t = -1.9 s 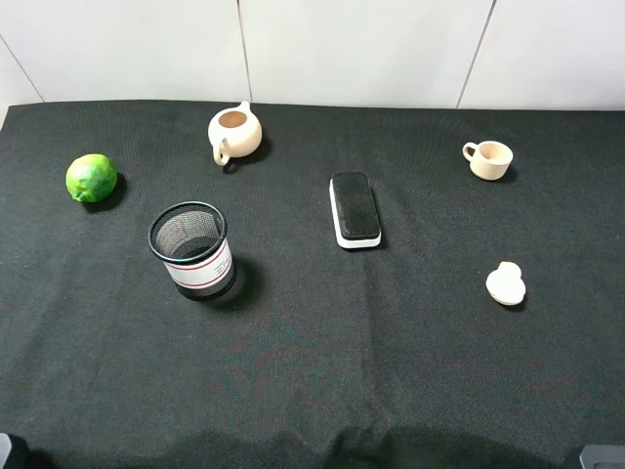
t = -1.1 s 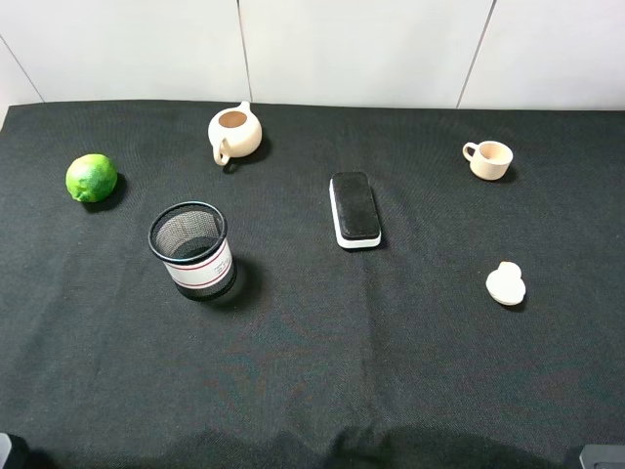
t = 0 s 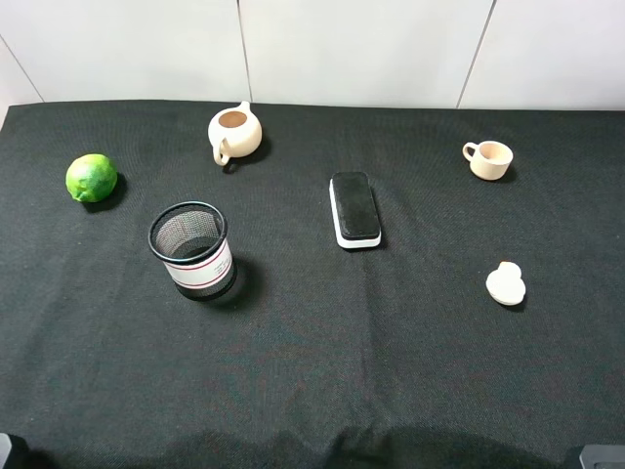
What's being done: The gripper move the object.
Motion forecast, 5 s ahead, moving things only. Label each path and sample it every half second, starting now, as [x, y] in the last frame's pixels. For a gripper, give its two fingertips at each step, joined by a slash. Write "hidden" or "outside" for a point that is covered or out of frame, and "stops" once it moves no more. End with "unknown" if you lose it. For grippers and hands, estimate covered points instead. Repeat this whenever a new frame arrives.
black robot gripper: outside outside outside outside [0, 113]/[25, 119] [0, 99]/[47, 104] [0, 110]/[75, 119] [13, 142]/[91, 150] [24, 156]/[98, 163] [40, 169]/[109, 173] [59, 184]/[122, 186]

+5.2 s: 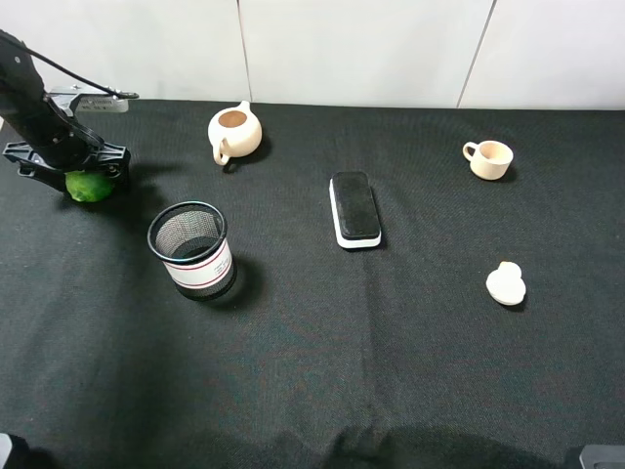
green lime: [92, 178] [89, 177] [89, 177] [79, 163] [69, 149] [78, 132] [100, 111] [138, 111] [181, 102] [231, 86] [283, 96]
black robot gripper: [64, 190]/[124, 189] [70, 184]/[116, 188] [70, 184]/[115, 188] [60, 171]/[108, 175] [49, 158]/[101, 163] [58, 139]/[112, 147] [79, 118]/[135, 129] [116, 115]/[173, 130] [158, 101]/[215, 121] [207, 84]/[266, 106] [258, 91]/[317, 115]

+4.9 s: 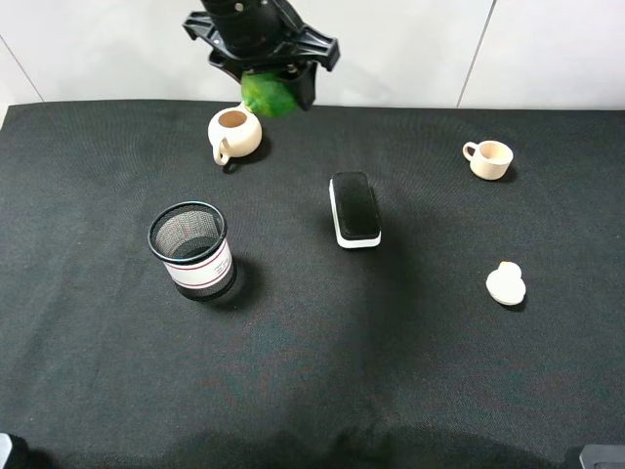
green lime: [272, 90] [316, 114] [351, 163] [373, 211] [382, 235] [384, 259] [379, 270] [379, 271] stops
black robot gripper: [247, 86]/[307, 108] [294, 107]/[350, 137] [331, 156]/[382, 188] [355, 202]/[401, 239] [363, 224]/[406, 263] [363, 246]/[405, 285] [359, 255]/[400, 293] [357, 255]/[400, 294] [344, 246]/[408, 299] [345, 244]/[411, 294] [347, 242]/[413, 288]

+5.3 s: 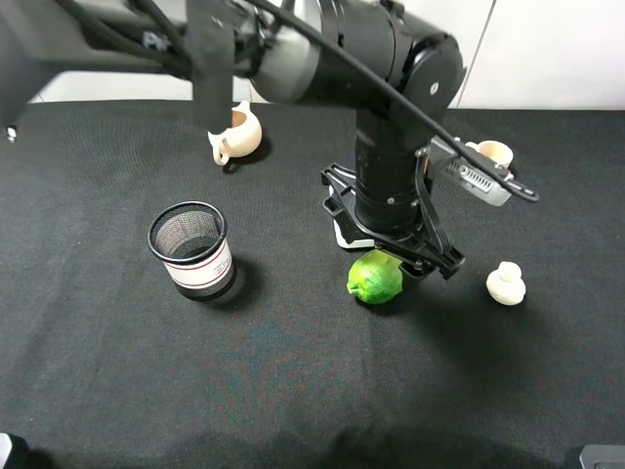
black robot gripper: [349, 241]/[415, 284] [330, 208]/[398, 260] [311, 172]/[379, 231] [291, 109]/[365, 175] [192, 122]/[262, 195] [103, 129]/[156, 223] [14, 132]/[28, 227] outside outside outside outside

